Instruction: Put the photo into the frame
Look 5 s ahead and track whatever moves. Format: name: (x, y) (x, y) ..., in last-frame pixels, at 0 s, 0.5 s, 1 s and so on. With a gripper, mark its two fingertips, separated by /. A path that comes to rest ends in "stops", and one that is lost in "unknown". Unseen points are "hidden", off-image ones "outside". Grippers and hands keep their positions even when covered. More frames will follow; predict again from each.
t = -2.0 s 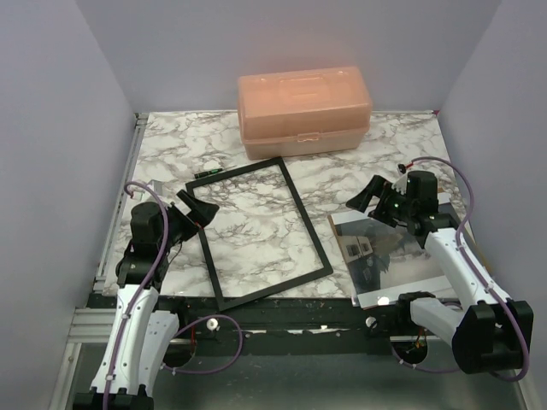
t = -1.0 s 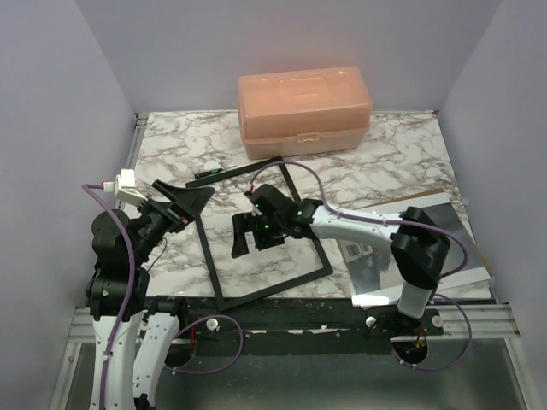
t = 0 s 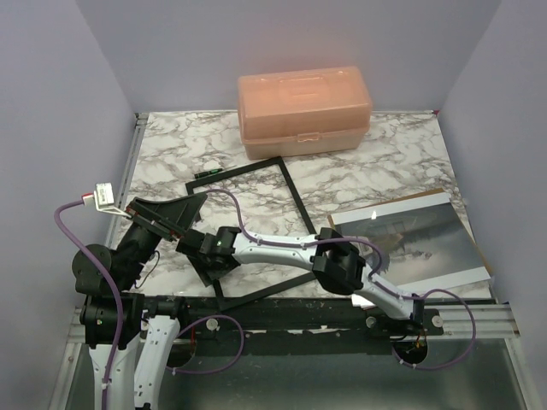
black and wood picture frame: (255, 229) (257, 229) (260, 230) (263, 229) (276, 226) (292, 225) (297, 226) (296, 227) (294, 229) (292, 231) (281, 229)
robot's left gripper: (192, 194)/(203, 190) (194, 195)/(205, 189) (195, 194)/(206, 186) (198, 193)/(209, 184) (199, 194)/(210, 183) (200, 195)/(211, 184) (201, 198)/(214, 185) (189, 207)/(210, 190) (189, 215)/(212, 198) (196, 224)/(218, 207) (208, 232)/(227, 215)
robot's right gripper: (210, 282)/(227, 271) (216, 281)/(222, 277) (227, 283)/(232, 278) (233, 279)/(238, 274) (250, 279)/(255, 273) (282, 284)/(286, 278) (273, 291)/(292, 272) (260, 280)/(278, 265) (266, 276)/(270, 273) (260, 273)/(265, 270) (249, 268)/(254, 264)

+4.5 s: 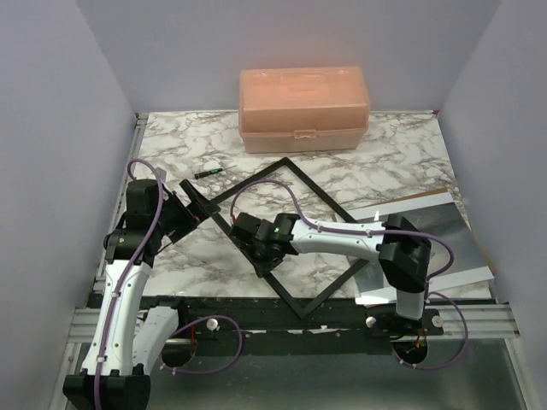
black and wood picture frame: (292, 231) (281, 229) (280, 234) (280, 233) (280, 231) (280, 231) (280, 231) (280, 231) (280, 231) (281, 231) (280, 226)
robot's left gripper: (196, 224)/(218, 207) (208, 232)/(226, 214) (212, 224)/(223, 212) (217, 218)/(221, 213) (217, 218)/(221, 213) (218, 219)/(221, 214) (218, 219)/(222, 214) (218, 219)/(222, 214) (218, 219)/(222, 214) (214, 223)/(227, 206) (204, 213)/(220, 197)
robot's right gripper: (261, 274)/(265, 270) (249, 268)/(254, 264) (249, 272)/(254, 268) (249, 270)/(254, 266) (236, 254)/(261, 239) (225, 265)/(253, 242) (238, 264)/(260, 245) (242, 268)/(257, 252) (251, 260)/(257, 254) (252, 257)/(258, 252) (250, 254)/(256, 249)

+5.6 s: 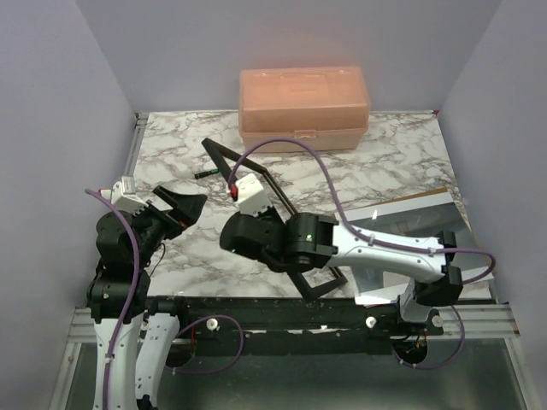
black and wood picture frame: (278, 220) (289, 207) (268, 214) (273, 212) (277, 213) (270, 218) (266, 221) stops
small green and black screwdriver: (212, 172) (212, 172) (212, 172) (212, 172) (212, 172) (212, 172) (212, 172) (210, 167) (209, 163) stops
robot's left gripper: (183, 208)/(204, 194) (185, 209)/(206, 195) (188, 210)/(208, 196) (190, 211)/(211, 197) (192, 211)/(213, 197) (196, 218)/(216, 201) (193, 229)/(215, 212) (194, 222)/(216, 207) stops
robot's right gripper: (256, 227)/(266, 221) (276, 199)/(286, 197) (261, 196)/(270, 195) (276, 187)/(283, 189) (294, 189)/(301, 192) (306, 209)/(313, 211) (310, 219)/(317, 221) (315, 228)/(322, 230) (317, 229)/(323, 230) (313, 225)/(319, 225) (312, 227)/(318, 227)

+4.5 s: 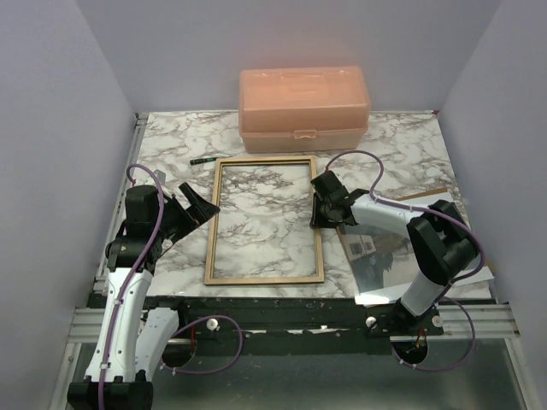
robot's left gripper: (196, 223)/(218, 208) (196, 221)/(218, 206) (199, 221)/(221, 207) (221, 220)/(243, 208) (258, 224)/(282, 215) (275, 217)/(301, 210) (276, 217)/(303, 210) (287, 220)/(314, 214) (322, 240)/(347, 234) (345, 266)/(368, 260) (337, 279)/(359, 274)
robot's right gripper: (312, 225)/(318, 225) (312, 227)/(318, 227) (307, 225)/(328, 227) (313, 222)/(336, 225) (341, 219)/(366, 228) (348, 222)/(375, 232) (335, 215)/(359, 224) (324, 215)/(346, 225) (346, 212)/(368, 226) (362, 209)/(384, 226) (363, 222)/(385, 240)

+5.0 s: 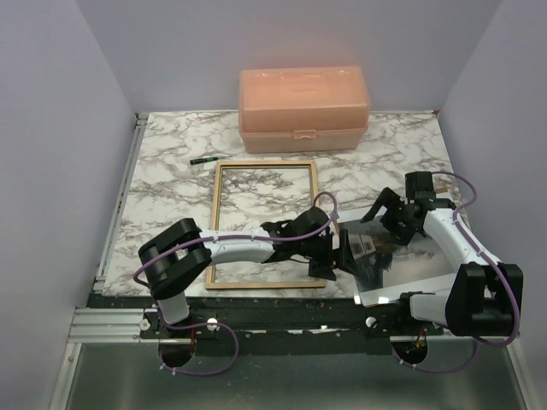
clear plastic sheet: (412, 247) (412, 247) (412, 247) (411, 246) (409, 245) (402, 244) (384, 244) (366, 245) (358, 246) stops
robot's left gripper: (337, 278)/(359, 273) (347, 296)/(364, 292) (352, 300)/(369, 295) (356, 300)/(367, 297) (358, 299)/(359, 299) (354, 297)/(355, 297) (333, 293)/(333, 293) (311, 292)/(311, 292) (286, 281)/(287, 281) (272, 276)/(286, 271) (300, 266)/(310, 263)
robot's right gripper: (363, 220)/(385, 238) (363, 232)/(385, 252) (359, 229)/(378, 250) (357, 228)/(375, 249) (358, 227)/(376, 248) (359, 219)/(378, 239) (356, 219)/(376, 238) (354, 220)/(373, 237) (352, 220)/(370, 237) (351, 225)/(370, 242) (350, 229)/(369, 245)

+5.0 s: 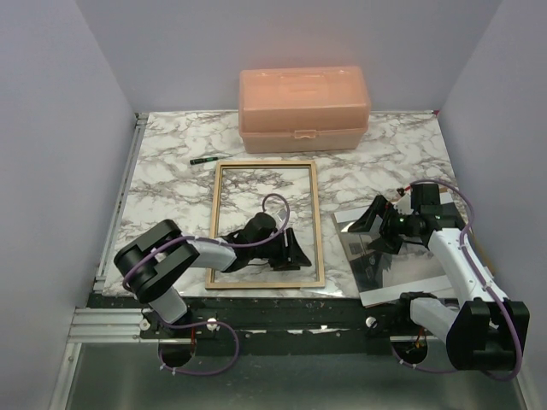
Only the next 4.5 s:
clear plastic sheet: (356, 249) (355, 248) (342, 245) (316, 242) (302, 242) stops
robot's left gripper: (301, 266)/(311, 263) (312, 262)/(312, 262) (297, 256)/(297, 256) (268, 249)/(268, 249) (251, 247)/(251, 247) (250, 251)/(264, 240) (248, 256)/(264, 245) (249, 256)/(266, 246) (243, 259)/(259, 252) (245, 265)/(261, 256)
robot's right gripper: (350, 229)/(368, 245) (351, 226)/(369, 242) (352, 223)/(371, 238) (350, 220)/(368, 235) (348, 231)/(365, 247) (346, 248)/(362, 266) (343, 263)/(359, 282) (342, 246)/(356, 266) (342, 211)/(356, 230) (342, 232)/(355, 250)

